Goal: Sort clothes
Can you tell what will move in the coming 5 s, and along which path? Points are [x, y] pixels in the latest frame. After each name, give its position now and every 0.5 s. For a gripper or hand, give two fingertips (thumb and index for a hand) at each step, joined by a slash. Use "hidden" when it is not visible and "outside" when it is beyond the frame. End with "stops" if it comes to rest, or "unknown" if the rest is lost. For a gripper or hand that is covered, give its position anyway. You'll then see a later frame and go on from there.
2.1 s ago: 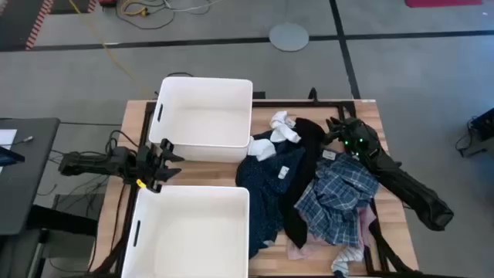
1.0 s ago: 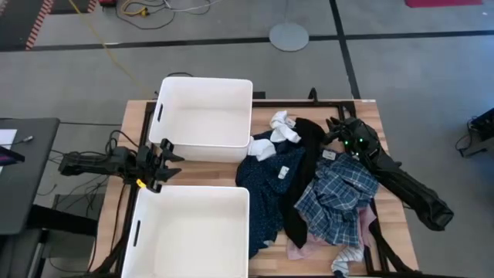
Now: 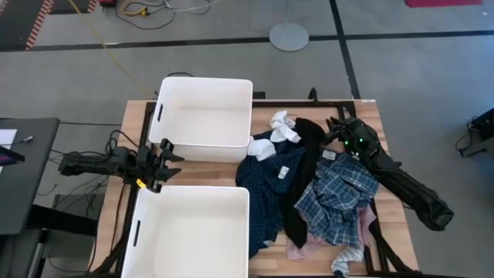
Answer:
robot's right gripper: [326, 120]/[331, 118] [326, 120]/[331, 118] [326, 120]/[331, 118] [326, 120]/[331, 118] [326, 120]/[331, 118] [320, 116]/[323, 114] [353, 125]/[352, 117] [331, 124]/[331, 114] [301, 142]/[298, 123] [308, 171]/[304, 154] [328, 186]/[327, 172]

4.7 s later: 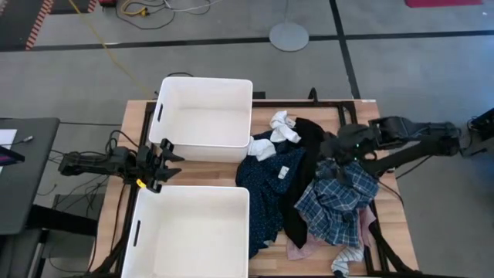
blue plaid shirt: [337, 198] [337, 198] [337, 198] [337, 198] [335, 198] [327, 195] [310, 187] [295, 195] [282, 203] [282, 205] [290, 200]
robot's right gripper: [317, 181]/[313, 165] [335, 188]/[335, 173] [343, 199]/[344, 184] [341, 201]/[344, 185] [335, 191]/[340, 177] [321, 184]/[321, 183] [284, 166]/[284, 166] [264, 182]/[264, 182] [230, 203]/[230, 203] [224, 206]/[224, 206] [254, 187]/[254, 187]

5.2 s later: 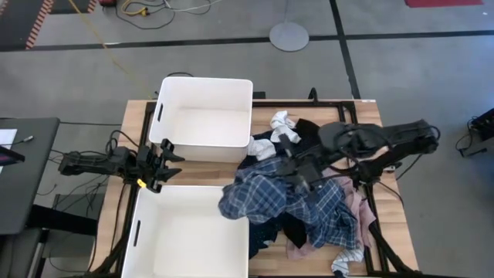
blue plaid shirt: [295, 198] [299, 196] [300, 195] [300, 194] [300, 186] [299, 182] [301, 184] [293, 178] [284, 173] [276, 168] [268, 168]
robot's left gripper: [186, 161]/[184, 171] [171, 140]/[171, 150] [185, 133]/[188, 147] [223, 136]/[225, 151] [233, 144]/[233, 160] [244, 147]/[240, 174] [281, 155]/[274, 181] [274, 164]/[274, 165] [239, 146]/[239, 147] [231, 140]/[231, 140] [222, 144]/[222, 144]
robot's right gripper: [268, 181]/[268, 181] [281, 174]/[281, 174] [285, 172]/[285, 172] [285, 169]/[285, 168] [293, 152]/[293, 152] [275, 143]/[275, 142] [262, 147]/[262, 146] [271, 150]/[271, 149] [289, 171]/[283, 151] [284, 185]/[282, 165] [284, 182]/[288, 164]

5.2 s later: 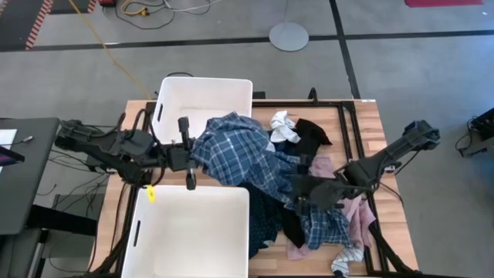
blue plaid shirt: [265, 168] [257, 175] [248, 187] [240, 198] [231, 202] [229, 211] [229, 219] [230, 226] [230, 227] [230, 226] [229, 221]
robot's left gripper: [221, 148]/[221, 149] [215, 169]/[215, 170] [209, 198]/[209, 199] [201, 216]/[200, 217] [204, 202]/[199, 221] [197, 203]/[189, 227] [198, 185]/[191, 211] [233, 173]/[227, 198] [249, 189]/[237, 212] [246, 197]/[244, 201] [220, 190]/[220, 190]
robot's right gripper: [277, 190]/[279, 172] [269, 172]/[274, 156] [257, 159]/[258, 158] [263, 147]/[263, 147] [252, 171]/[252, 171] [250, 205]/[250, 205] [250, 205]/[250, 205] [249, 213]/[249, 213] [250, 212]/[250, 211] [253, 213]/[252, 211] [260, 205]/[255, 194]

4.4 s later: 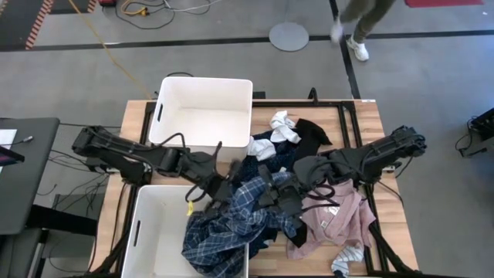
blue plaid shirt: [231, 227] [229, 222] [227, 218] [226, 218] [223, 220] [221, 222] [221, 221] [221, 221] [219, 222] [215, 224] [211, 226]
hand on the left: outside outside [465, 57]/[454, 66] [458, 116]/[446, 121] outside outside outside outside [442, 72]/[439, 79] [411, 30]/[403, 37] outside
robot's left gripper: [250, 196]/[244, 205] [228, 191]/[228, 191] [200, 195]/[200, 195] [195, 198]/[195, 198] [187, 209]/[187, 209] [187, 220]/[187, 220] [185, 223]/[185, 223] [195, 222]/[194, 225] [198, 206]/[194, 227] [186, 197]/[180, 221] [191, 191]/[184, 214]
robot's right gripper: [252, 212]/[251, 211] [259, 207]/[255, 199] [264, 194]/[260, 177] [271, 202]/[268, 186] [262, 202]/[261, 187] [254, 204]/[253, 192] [254, 182]/[254, 182] [251, 173]/[251, 173] [237, 212]/[237, 212] [234, 221]/[234, 221] [211, 215]/[211, 214]

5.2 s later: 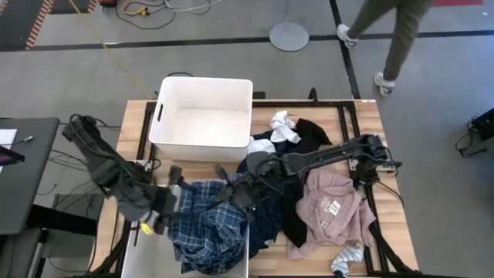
robot's left gripper: [201, 193]/[194, 215] [216, 197]/[210, 214] [209, 204]/[208, 204] [184, 210]/[184, 210] [185, 229]/[185, 229] [193, 229]/[193, 229] [200, 220]/[198, 228] [199, 219]/[196, 235] [189, 192]/[188, 208] [192, 174]/[192, 190] [199, 172]/[198, 187]
robot's right gripper: [208, 210]/[208, 210] [209, 207]/[209, 207] [221, 203]/[216, 195] [242, 180]/[238, 168] [253, 168]/[250, 156] [255, 172]/[252, 160] [255, 178]/[250, 166] [249, 180]/[245, 169] [239, 177]/[233, 167] [232, 181]/[225, 172] [224, 186]/[218, 180]

